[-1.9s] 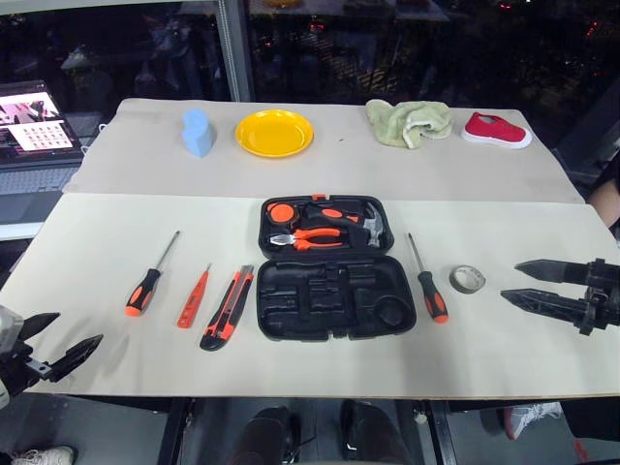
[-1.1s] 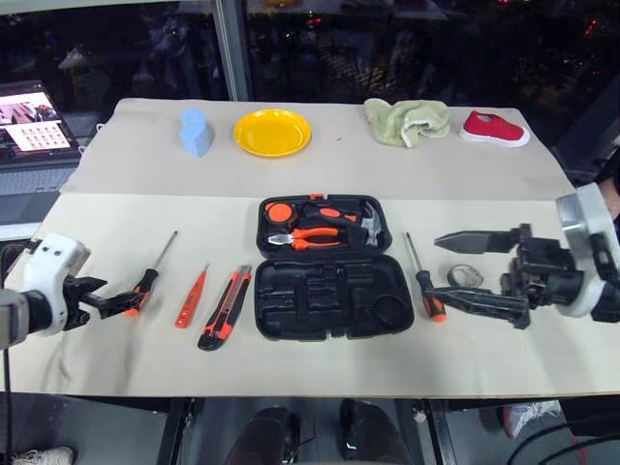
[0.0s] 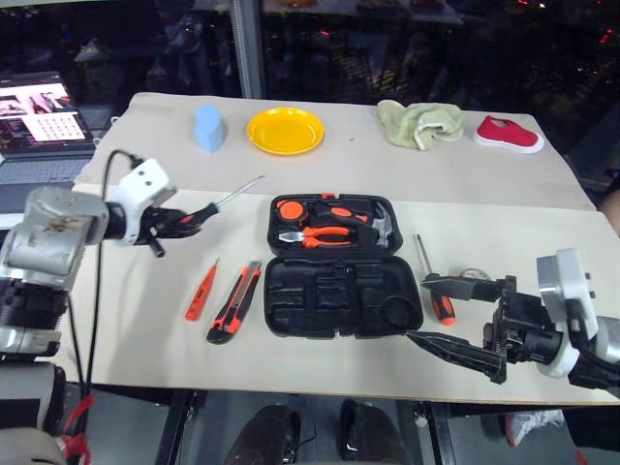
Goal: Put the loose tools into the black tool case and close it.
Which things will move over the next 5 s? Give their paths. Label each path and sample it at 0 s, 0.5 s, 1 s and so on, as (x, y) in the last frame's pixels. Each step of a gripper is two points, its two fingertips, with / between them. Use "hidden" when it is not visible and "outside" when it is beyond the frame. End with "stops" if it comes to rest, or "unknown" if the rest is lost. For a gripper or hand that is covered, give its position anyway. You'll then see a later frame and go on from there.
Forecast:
black and orange screwdriver: (212, 207) (320, 262) (312, 261) (317, 267) stops
black and orange screwdriver: (436, 285) (421, 277) (422, 277) (428, 279) stops
orange voltage tester pen: (201, 292) (187, 298) (191, 295) (196, 291) (198, 291) (198, 291) (197, 291) (197, 291) (199, 290) stops
orange and black utility knife: (234, 303) (221, 308) (223, 305) (228, 303) (230, 302) (230, 302) (229, 302) (229, 302) (232, 302) stops
roll of black tape: (475, 282) (459, 272) (461, 272) (466, 275) stops
left gripper: (196, 217)/(201, 230) (303, 256)/(306, 270) (290, 255)/(295, 269) (294, 259)/(297, 273) (297, 259)/(300, 274) (304, 257)/(303, 279) (322, 261)/(319, 266) (321, 261)/(318, 267) (320, 262)/(317, 267) (321, 263)/(317, 267) (319, 238)/(311, 266)
right gripper: (419, 283)/(406, 333) (439, 290)/(415, 335) (444, 286)/(415, 329) (444, 274)/(416, 317) (442, 270)/(413, 313) (442, 270)/(412, 312) (441, 273)/(412, 315) (440, 273)/(410, 315) (439, 274)/(409, 315) (437, 276)/(407, 317) (486, 309)/(448, 331)

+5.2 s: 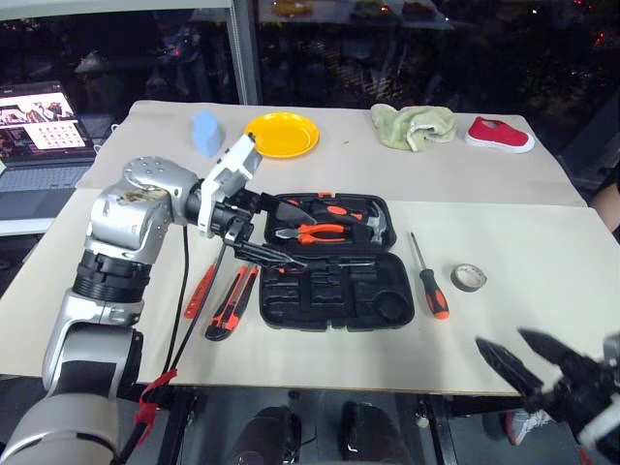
black and orange screwdriver: (318, 265) (316, 265) (312, 265) (311, 264) (311, 264) (311, 264) (311, 264) (310, 264) (309, 264) (307, 264) (303, 264)
black and orange screwdriver: (429, 281) (428, 280) (424, 278) (393, 266) (357, 273) (351, 276) (346, 274) (345, 275) (344, 275) (340, 275) (335, 274)
orange voltage tester pen: (201, 290) (196, 292) (192, 294) (189, 295) (188, 297) (187, 296) (187, 295) (187, 295) (187, 295) (185, 297) (182, 299)
orange and black utility knife: (232, 301) (228, 304) (225, 305) (222, 306) (222, 307) (221, 307) (221, 306) (221, 306) (221, 306) (218, 307) (215, 308)
left gripper: (317, 222)/(307, 265) (315, 231)/(301, 277) (312, 228)/(302, 275) (300, 221)/(292, 267) (292, 221)/(285, 268) stops
right gripper: (518, 330)/(476, 339) (469, 294)/(434, 306) (449, 291)/(427, 297) (420, 270)/(406, 285) (384, 263)/(379, 284) (374, 263)/(372, 283) (364, 262)/(362, 280) (353, 265)/(351, 276) (341, 267)/(340, 273) (333, 267)/(332, 272) (328, 267)/(327, 271)

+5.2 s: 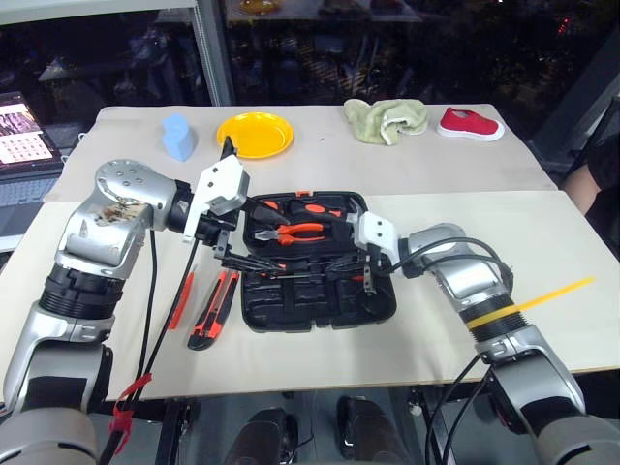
orange voltage tester pen: (181, 299) (182, 298) (185, 298) (187, 296) (194, 288) (240, 283) (287, 279) (303, 281) stops
left gripper: (291, 223)/(285, 269) (202, 253)/(211, 292) (169, 280)/(191, 298) (178, 288)/(193, 298) (190, 286)/(196, 294) (233, 279)/(237, 289) (277, 273)/(278, 285) (293, 274)/(293, 287) (293, 278)/(292, 290) (284, 273)/(282, 294) (301, 262)/(298, 275)
right gripper: (326, 266)/(325, 271) (366, 242)/(362, 275) (358, 244)/(348, 290) (356, 244)/(339, 290) (362, 243)/(341, 287) (370, 259)/(349, 303) (378, 275)/(356, 318) (387, 281)/(363, 321) (393, 277)/(366, 315) stops

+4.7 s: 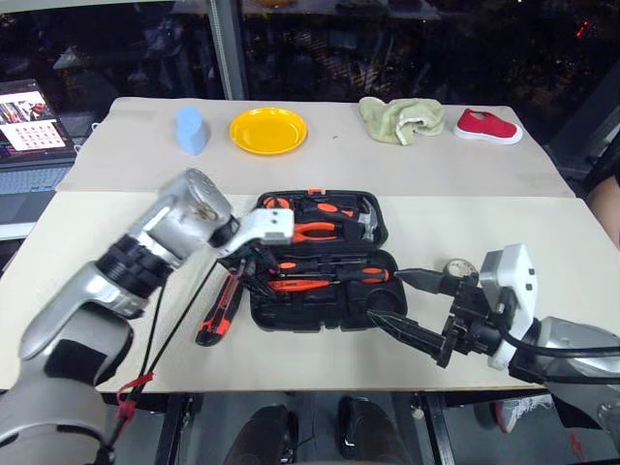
left gripper: (279, 270)/(276, 295) (315, 257)/(312, 262) (303, 274)/(300, 279) (301, 277)/(298, 282) (298, 280)/(295, 285) (298, 281)/(295, 286) (303, 283)/(300, 288) (307, 285)/(304, 290) (308, 282)/(305, 287) (308, 284)/(305, 289) (282, 279)/(279, 285)

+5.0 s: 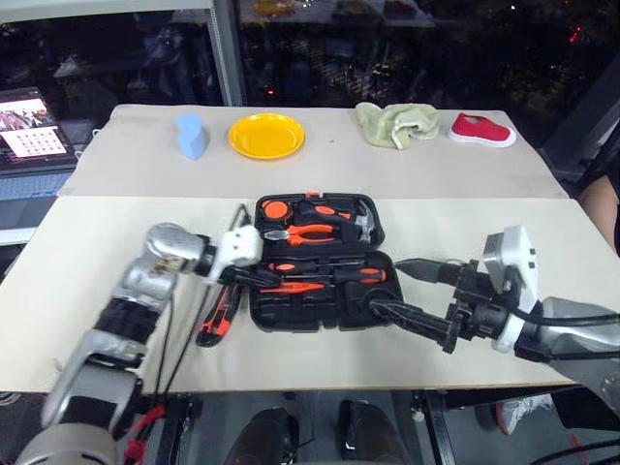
black and orange screwdriver: (309, 265) (308, 267) (309, 266) (311, 268) (323, 269) stops
black and orange screwdriver: (340, 276) (340, 278) (340, 277) (342, 278) (353, 280) stops
orange voltage tester pen: (294, 288) (293, 289) (293, 287) (296, 289) (307, 292) stops
orange and black utility knife: (222, 306) (219, 309) (220, 307) (218, 302) (242, 211) (316, 282) (317, 311) stops
roll of black tape: (457, 273) hidden (458, 273) (457, 274) (471, 280) (462, 274) stops
left gripper: (282, 279)/(279, 285) (209, 263)/(220, 293) (212, 302)/(233, 322) (211, 307)/(225, 318) (232, 211)/(239, 231) (294, 276)/(294, 296) (297, 303)/(295, 323) (302, 282)/(295, 319) (300, 299)/(294, 316) (309, 307)/(305, 312) (312, 310)/(308, 315)
right gripper: (394, 264)/(369, 303) (381, 263)/(364, 307) (371, 267)/(352, 311) (375, 270)/(354, 313) (385, 278)/(361, 323) (395, 303)/(373, 345) (396, 302)/(371, 341) (396, 299)/(370, 338) (397, 298)/(372, 337) (401, 298)/(376, 337) (404, 300)/(377, 337)

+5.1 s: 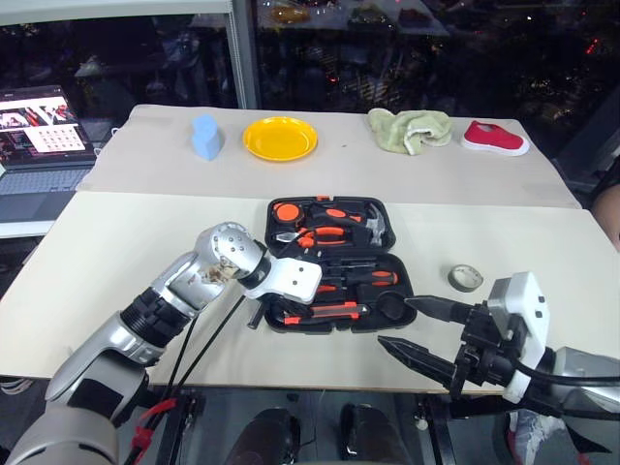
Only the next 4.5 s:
roll of black tape: (465, 278) (468, 279) (467, 278) (459, 273) (466, 275) (452, 279) (419, 290) (393, 300) (390, 305) (387, 305)
left gripper: (313, 311)/(309, 316) (314, 282)/(311, 288) (307, 232)/(299, 270) (308, 232)/(302, 276) (303, 235)/(300, 282) (302, 235)/(301, 283) (304, 241)/(299, 289) (305, 245)/(298, 293) (302, 245)/(297, 293) (234, 254)/(239, 263)
right gripper: (404, 300)/(378, 337) (428, 296)/(396, 326) (586, 363)/(535, 367) (574, 319)/(537, 329) (489, 257)/(467, 283) (453, 274)/(437, 292) (421, 289)/(410, 304) (395, 298)/(387, 315) (390, 284)/(383, 323) (441, 256)/(435, 260)

